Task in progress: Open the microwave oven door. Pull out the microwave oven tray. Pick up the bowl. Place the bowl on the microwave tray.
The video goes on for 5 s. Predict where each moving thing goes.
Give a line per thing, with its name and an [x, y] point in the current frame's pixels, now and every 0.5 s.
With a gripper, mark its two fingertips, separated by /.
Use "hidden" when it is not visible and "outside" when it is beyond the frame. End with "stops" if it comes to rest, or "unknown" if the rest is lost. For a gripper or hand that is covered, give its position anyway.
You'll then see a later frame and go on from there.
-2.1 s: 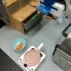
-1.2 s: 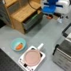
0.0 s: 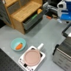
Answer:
glass oven door with black frame: [67, 32] [67, 32] [67, 32] [67, 32] [67, 32] [67, 32] [67, 32] [67, 33] [66, 33] [65, 34] [64, 34]
gripper: [68, 22]/outside [68, 23]/outside [69, 24]/outside outside outside outside [69, 28]/outside [69, 32]/outside [67, 32]/outside [61, 31]/outside [60, 30]/[70, 30]

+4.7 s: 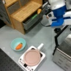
glass oven door with black frame: [65, 34] [63, 34] [62, 34] [61, 34] [60, 34] [59, 34] [58, 36] stops
gripper: [61, 30]/outside [60, 30]/[70, 30] [55, 30]/[64, 29] [52, 30]/[61, 29] [50, 30]/[59, 30] [48, 31]/[56, 31] [44, 29]/[52, 31] [44, 28]/[53, 30] [46, 29]/[55, 30] [48, 30]/[56, 30] [50, 31]/[58, 30]

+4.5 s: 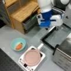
gripper: [48, 30]/[56, 30] [50, 31]/[58, 30] [50, 31]/[59, 29] [51, 32]/[60, 30] [52, 32]/[61, 30] [53, 33]/[63, 30] [56, 33]/[65, 30] [58, 35]/[67, 31] [58, 36]/[67, 32] [60, 36]/[68, 32] [62, 38]/outside

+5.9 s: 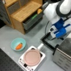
silver oven tray: hidden hidden hidden hidden hidden hidden hidden hidden hidden [68, 41] [66, 40]
gripper: [64, 39]/outside [64, 40]/outside [65, 42]/outside [64, 44]/outside [64, 44]/outside [65, 43]/outside [68, 40]/[69, 39] [67, 40]/[69, 39] [67, 40]/[68, 39] [65, 39]/[66, 38] [63, 38]/[65, 37]

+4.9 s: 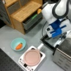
silver oven tray: [67, 40] [66, 39] [64, 38] [64, 38] [63, 38] stops
gripper: [64, 38]/[65, 37] [62, 37]/[64, 37] [61, 36]/[62, 36] [60, 36]/[61, 35] [57, 37]/[62, 35] [54, 37]/[63, 34] [53, 35]/[61, 32] [51, 34]/[60, 32] [49, 32]/[58, 32] [46, 31]/[55, 32] [40, 28]/[49, 30]

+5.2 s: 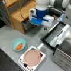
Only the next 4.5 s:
gripper: [36, 26]/[45, 29] [31, 26]/[39, 29] [27, 27]/[35, 32] [21, 29]/[29, 33] [16, 29]/[24, 33] [12, 29]/[20, 33] [8, 30]/[16, 34] [10, 33]/[18, 36] [11, 35]/[18, 38] [11, 36]/[18, 40]

